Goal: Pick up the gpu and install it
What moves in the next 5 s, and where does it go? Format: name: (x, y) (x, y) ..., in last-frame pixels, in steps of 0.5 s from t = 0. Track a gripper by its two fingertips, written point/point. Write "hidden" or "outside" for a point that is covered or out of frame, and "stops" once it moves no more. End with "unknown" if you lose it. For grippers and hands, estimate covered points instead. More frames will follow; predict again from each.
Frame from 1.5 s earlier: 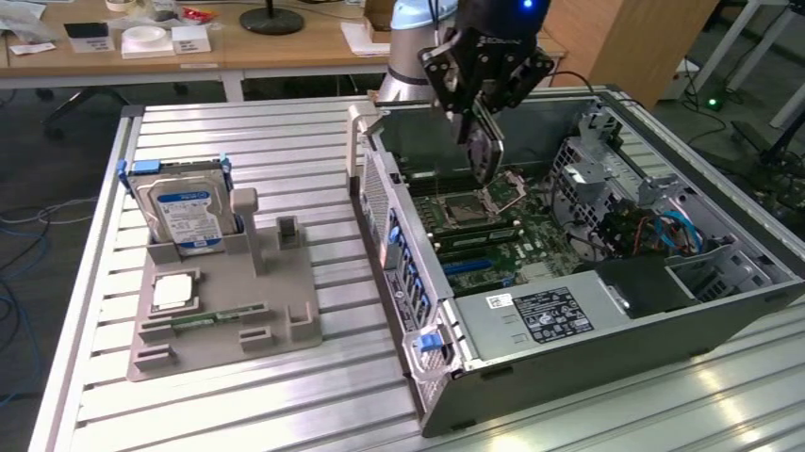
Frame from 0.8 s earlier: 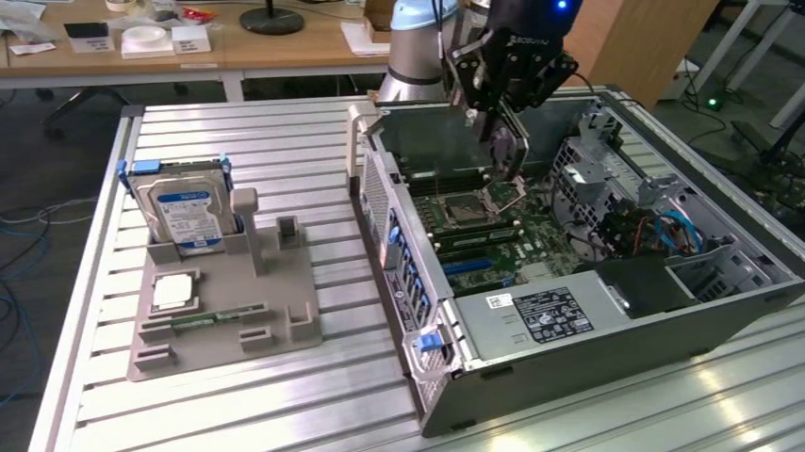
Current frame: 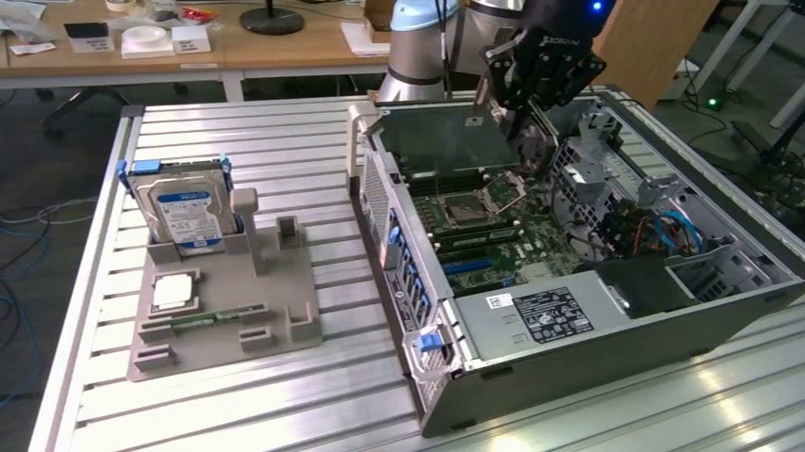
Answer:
graphics card: (526, 131) (538, 130) (551, 130) (559, 129) stops
gripper: (518, 133)/(504, 134) (535, 133)/(521, 133) (549, 133)/(535, 134) (560, 133)/(547, 133) stops

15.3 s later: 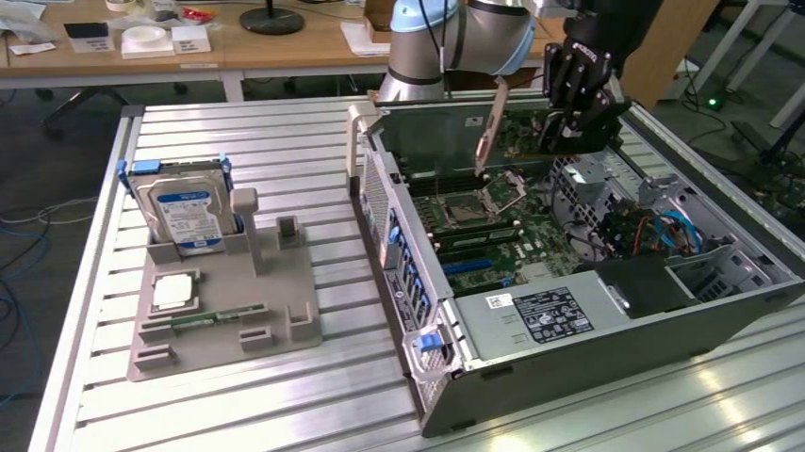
graphics card: (548, 132) (547, 134) (546, 136) (544, 142) (541, 147) (539, 152) (535, 156) (531, 158) (527, 162) (519, 168) (511, 174)
gripper: (550, 139)/(557, 148) (548, 144)/(555, 153) (548, 144)/(555, 153) (546, 148)/(553, 158) (543, 154)/(550, 164) (541, 160)/(548, 169) (540, 163)/(546, 173) (538, 165)/(545, 175) (532, 167)/(539, 177) (525, 173)/(532, 182) (514, 179)/(520, 188)

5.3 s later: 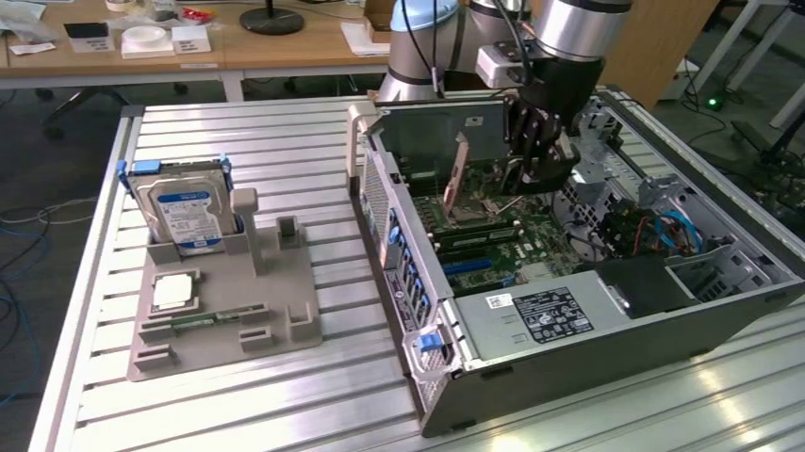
graphics card: (507, 177) (504, 182) (502, 187) (498, 191) (493, 195) (491, 198) (489, 200) (485, 205) (482, 208) (481, 212) (479, 215)
gripper: (512, 182)/(519, 191) (511, 186)/(517, 196) (508, 192)/(514, 201) (507, 196)/(512, 206) (500, 199)/(505, 209) (500, 203)/(506, 213) (500, 207)/(506, 217) (495, 209)/(501, 220) (494, 214)/(500, 224) (493, 218)/(499, 228) (489, 222)/(494, 233)

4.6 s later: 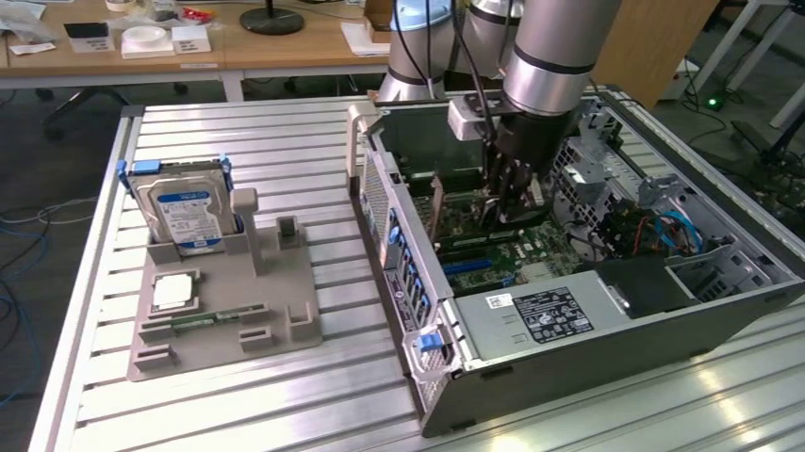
graphics card: (481, 212) (478, 216) (476, 220) (473, 223) (471, 225) (471, 227) (470, 228) (469, 230) (468, 231) (466, 235) (465, 237)
gripper: (492, 219)/(498, 229) (488, 223)/(493, 234) (488, 228)/(493, 239) (485, 232)/(490, 242) (484, 234)/(489, 244) (482, 235)/(487, 245) (481, 234)/(486, 245) (483, 237)/(488, 247) (480, 238)/(485, 249) (478, 242)/(482, 253) (476, 245)/(481, 256)

